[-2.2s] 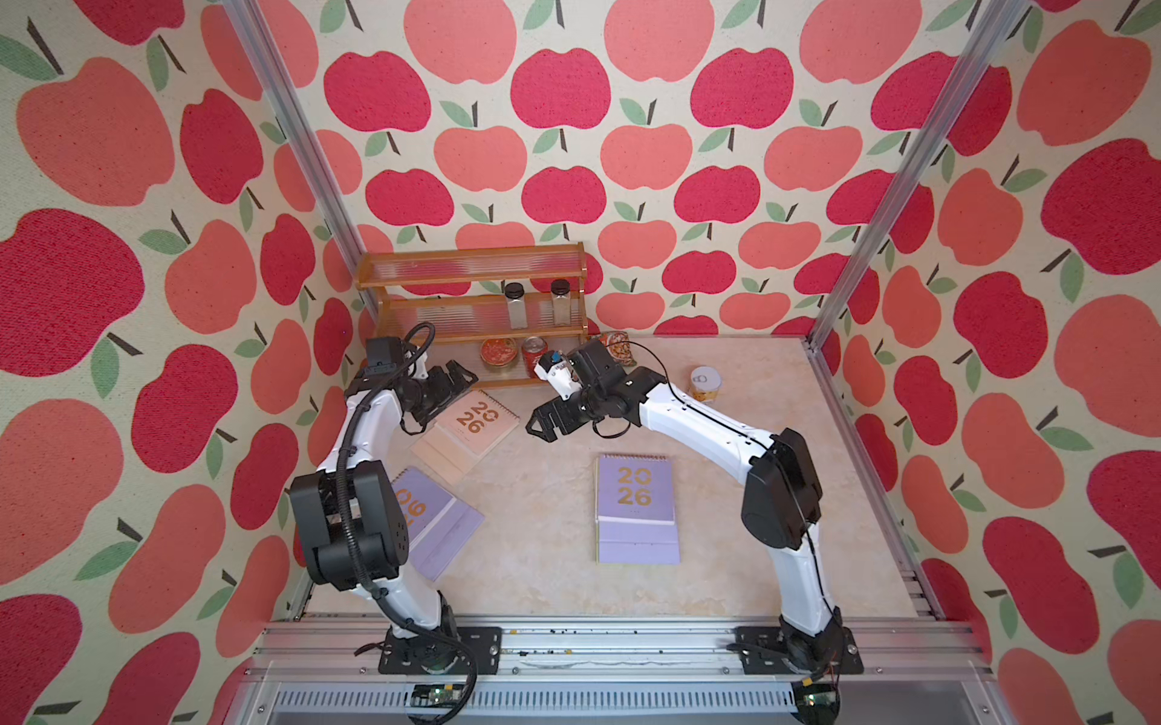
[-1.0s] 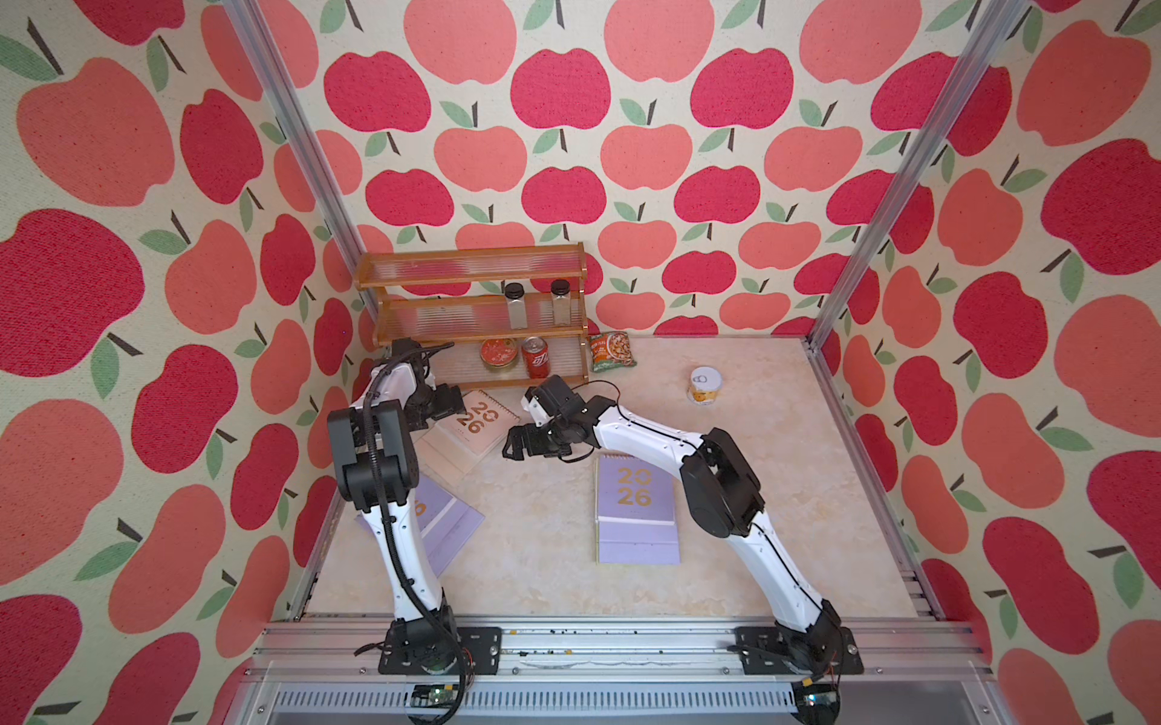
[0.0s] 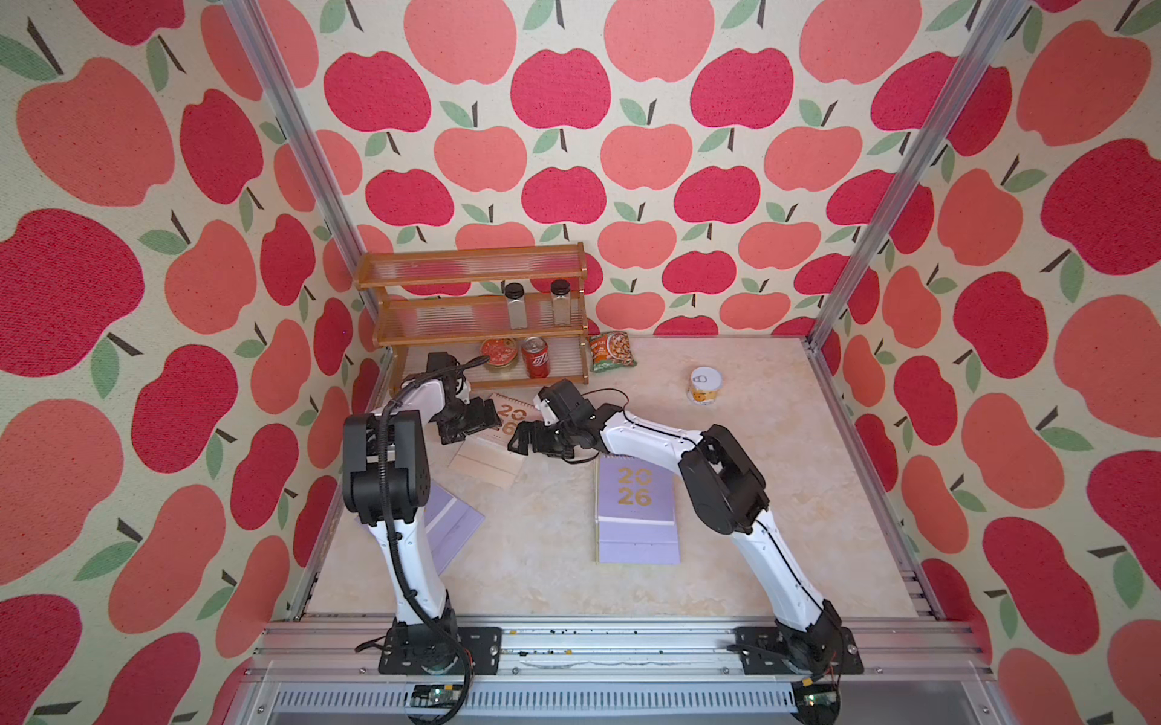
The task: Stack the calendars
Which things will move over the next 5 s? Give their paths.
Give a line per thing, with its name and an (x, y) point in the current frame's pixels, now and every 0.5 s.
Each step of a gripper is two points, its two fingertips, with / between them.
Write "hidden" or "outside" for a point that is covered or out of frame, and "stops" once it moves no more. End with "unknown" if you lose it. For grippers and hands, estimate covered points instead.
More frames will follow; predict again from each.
pink 2026 desk calendar: (497, 440) (505, 443) (513, 445) (513, 444) (511, 441) (509, 440) (510, 436) (510, 432) (512, 421) (521, 395) (526, 397)
robot's left gripper: (467, 438)/(500, 425) (479, 449)/(513, 435) (470, 444)/(502, 428) (482, 441)/(513, 426) (483, 436)/(510, 420) (481, 433)/(507, 417) (490, 434)/(514, 418) (488, 431)/(513, 416) (470, 416)/(496, 400) (464, 392)/(485, 379) (474, 383)/(490, 373)
robot's right gripper: (509, 447)/(542, 450) (516, 443)/(549, 448) (517, 442)/(549, 448) (517, 441)/(550, 448) (516, 435)/(543, 446) (515, 436)/(536, 448) (510, 425)/(525, 433) (521, 436)/(524, 437) (521, 433)/(524, 434) (538, 406)/(539, 407) (547, 409)/(548, 410)

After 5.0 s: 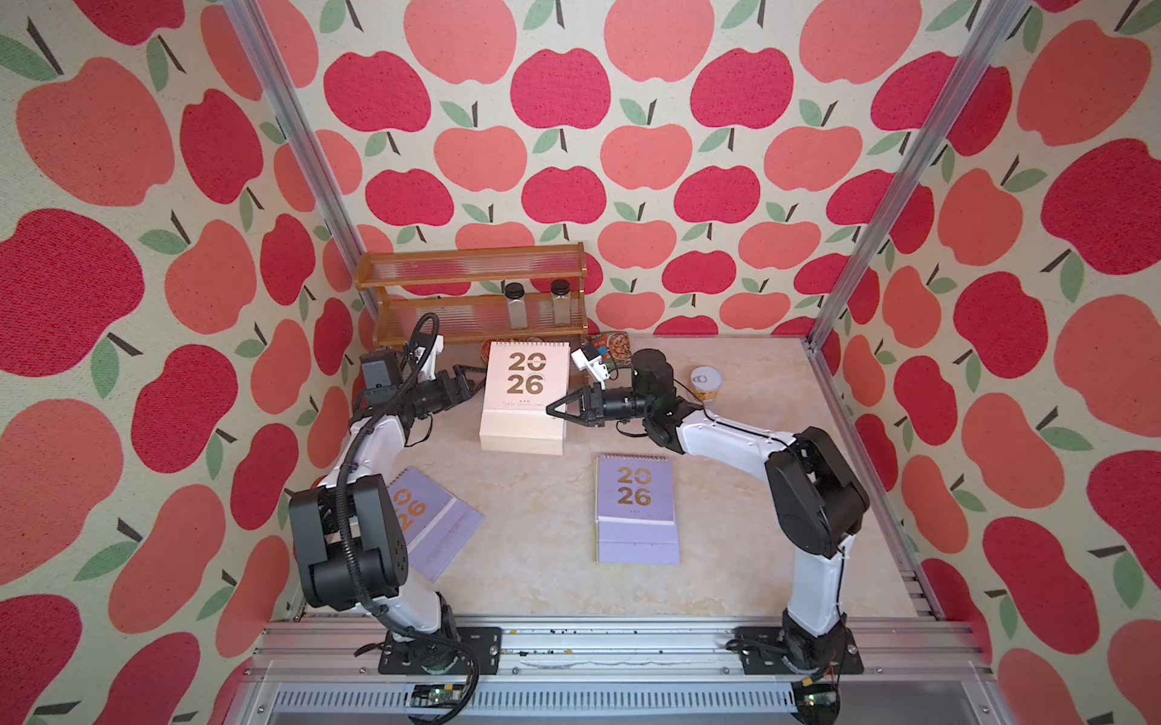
pink 2026 desk calendar: (526, 397) (542, 386) (556, 385) (550, 387) (544, 393) (540, 393) (532, 389) (537, 389) (544, 393) (546, 393) (583, 430)
robot's left gripper: (474, 383)/(490, 373) (471, 380)/(485, 370) (502, 374)/(511, 370) (519, 375)/(527, 373) (533, 381)/(536, 380) (534, 384)/(535, 384) (521, 377)/(521, 377) (528, 378)/(528, 378) (535, 381)/(535, 381) (536, 382)/(536, 382) (540, 387)/(549, 388)
robot's right gripper: (547, 409)/(548, 410) (567, 398)/(567, 399) (578, 399)/(579, 399) (572, 403)/(572, 403) (569, 406)/(569, 407) (569, 409)/(569, 409) (598, 393)/(600, 395) (601, 399)/(603, 399) (574, 396)/(575, 395) (563, 392)/(563, 392) (591, 405)/(592, 406)

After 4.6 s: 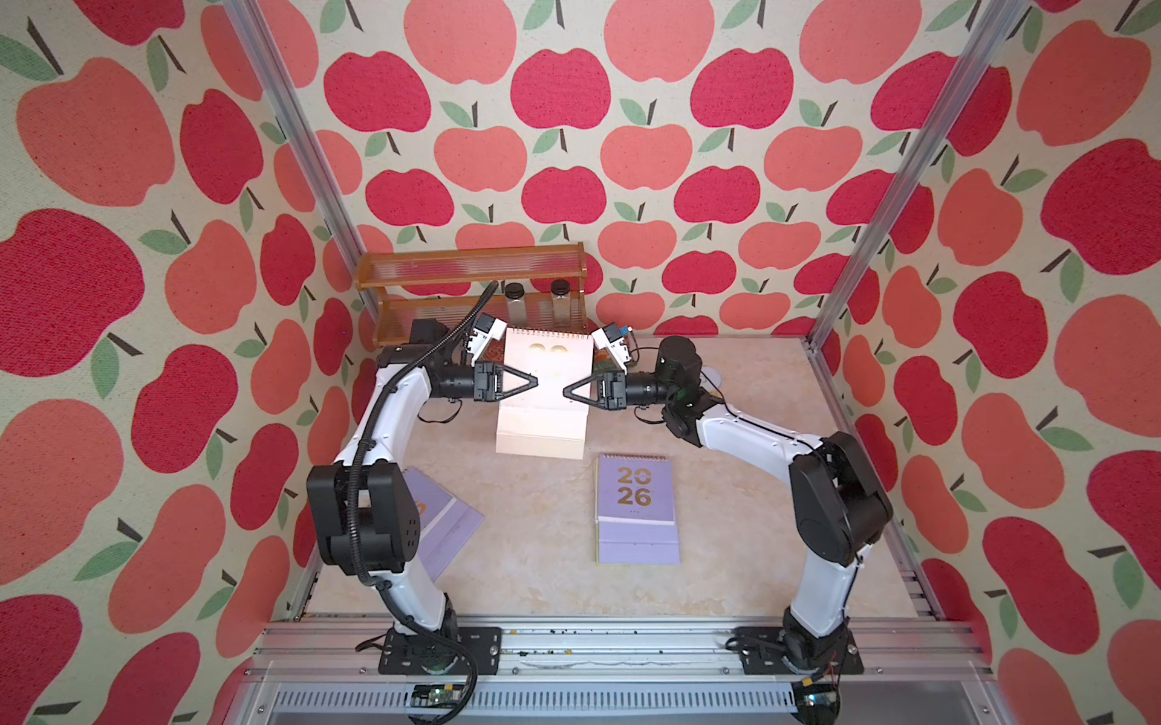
pink 2026 desk calendar: (546, 393) (592, 440) (639, 486) (639, 502) stops
robot's left gripper: (537, 382)/(537, 382) (536, 385)/(549, 389) (529, 379)/(559, 386) stops
robot's right gripper: (563, 392)/(563, 392) (610, 411)/(611, 412) (656, 476)/(657, 478) (654, 496)/(656, 498) (651, 498)/(653, 500) (654, 491)/(656, 494) (655, 495)/(657, 497) (659, 496)/(671, 503) (664, 497)/(684, 502) (658, 495)/(679, 497) (655, 495)/(676, 497)

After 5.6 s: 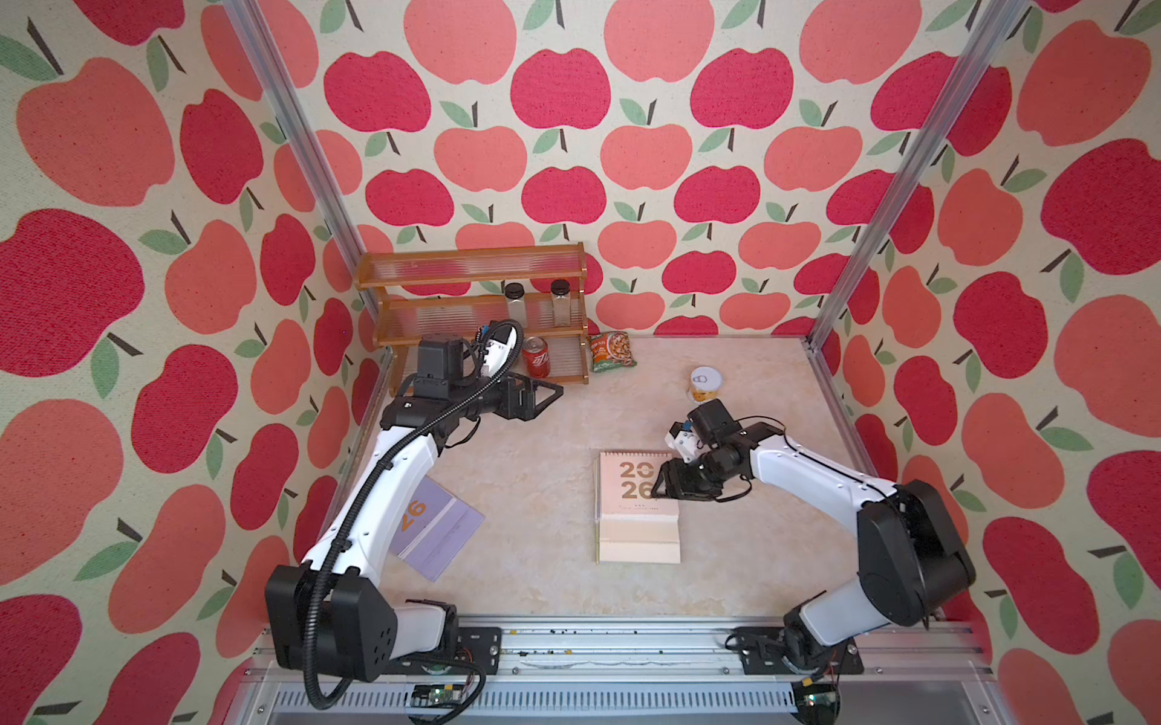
purple 2026 desk calendar: (423, 520) (423, 520) (423, 520) (423, 520) (423, 520) (423, 520) (424, 519) (428, 515) (440, 504) (463, 483) (482, 475)
robot's left gripper: (531, 381)/(560, 390) (531, 381)/(560, 391) (531, 381)/(560, 391) (483, 382)/(520, 380) (390, 485)/(425, 444) (380, 551)/(400, 500) (380, 560)/(400, 509) (383, 551)/(402, 503) (404, 522)/(428, 480) (425, 488)/(452, 452) (449, 469)/(478, 439)
robot's right gripper: (653, 494)/(675, 496) (653, 491)/(676, 493) (650, 489)/(673, 491) (646, 462)/(684, 460) (587, 429)/(622, 418) (550, 442)/(582, 429) (528, 451)/(559, 435) (527, 454)/(558, 439) (527, 459)/(559, 446) (516, 454)/(547, 444) (509, 454)/(541, 447)

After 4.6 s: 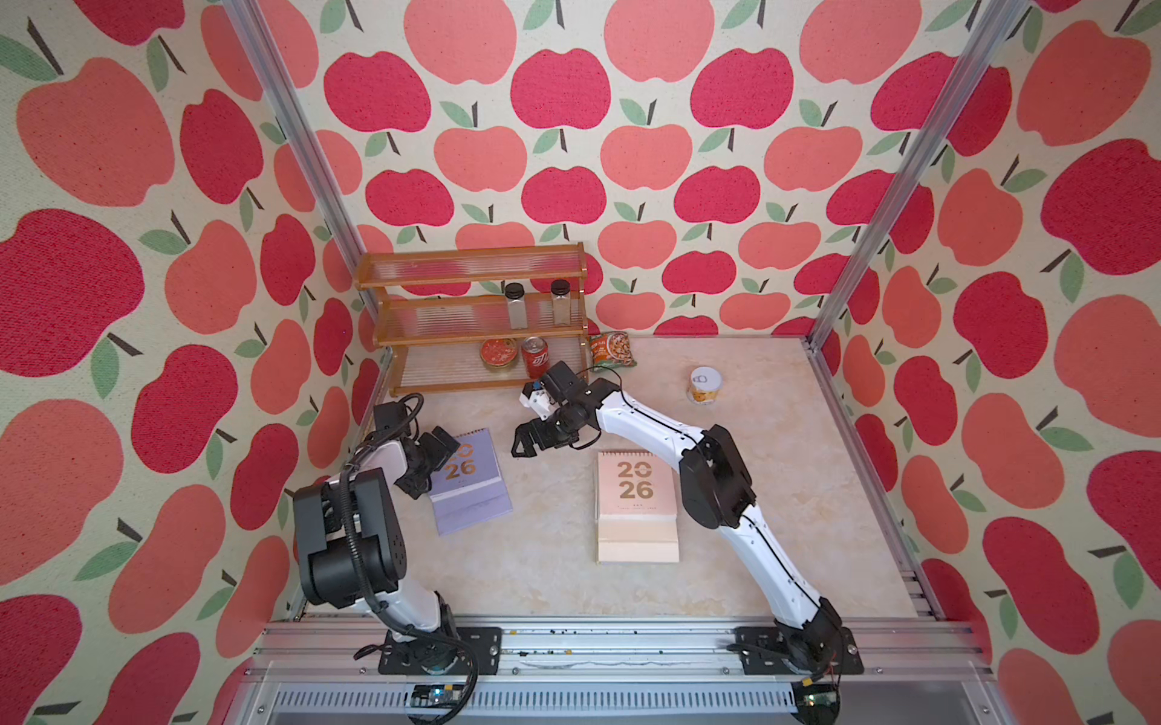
purple 2026 desk calendar: (466, 480) (486, 473) (501, 471) (499, 470) (498, 468) (497, 465) (495, 463) (496, 463) (501, 463) (503, 461) (497, 447)
robot's left gripper: (429, 482)/(456, 447) (453, 468)/(482, 438) (467, 465)/(495, 436) (470, 463)/(496, 434) (470, 462)/(493, 432) (469, 462)/(493, 432) (469, 461)/(493, 433) (470, 461)/(494, 433) (473, 458)/(495, 432) (487, 441)/(504, 423) (490, 442)/(493, 440)

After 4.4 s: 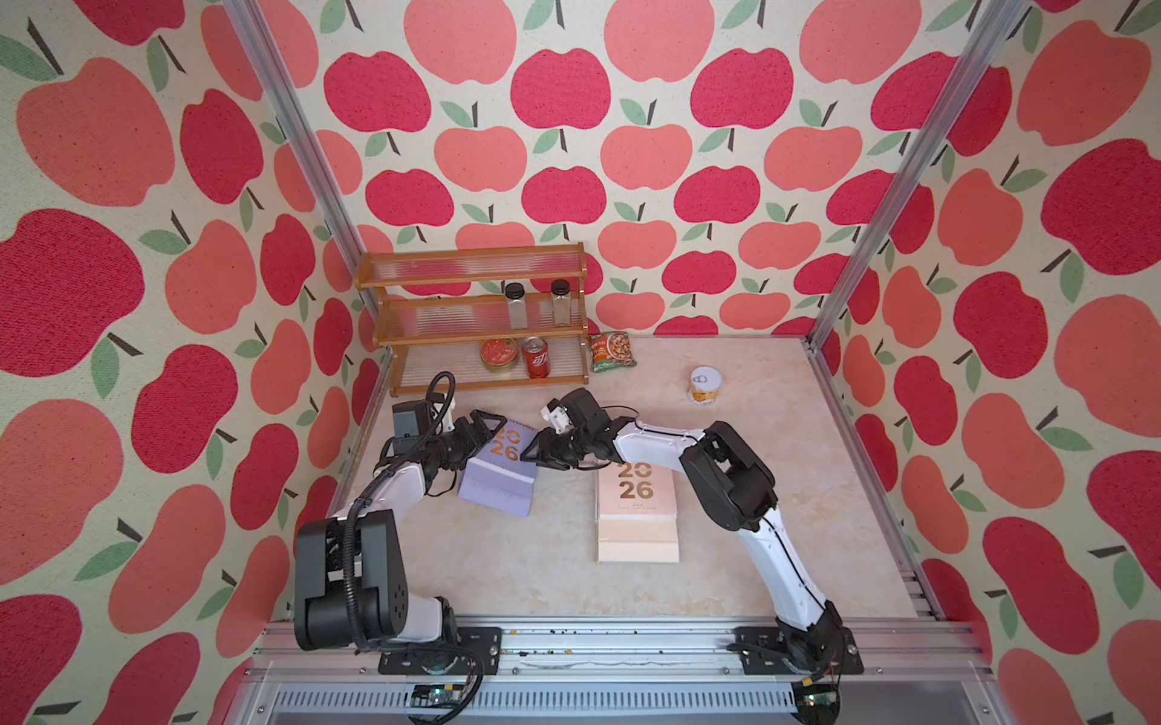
purple 2026 desk calendar: (504, 464) (498, 450) (492, 435) (507, 423) (530, 416) (553, 415) (584, 415) (630, 475) (643, 504) stops
robot's left gripper: (485, 442)/(504, 421) (492, 439)/(493, 438) (484, 433)/(486, 431) (484, 400)/(487, 399) (512, 394)/(513, 394) (525, 389)/(526, 389) (525, 384)/(540, 386) (504, 362)/(532, 365) stops
robot's right gripper: (520, 457)/(533, 462) (522, 456)/(533, 460) (524, 445)/(538, 447) (560, 404)/(571, 404) (562, 416)/(568, 411) (554, 410)/(554, 407) (582, 407)/(583, 406) (653, 463)/(655, 464) (651, 495)/(653, 496) (648, 495)/(650, 497) (650, 495)/(661, 500)

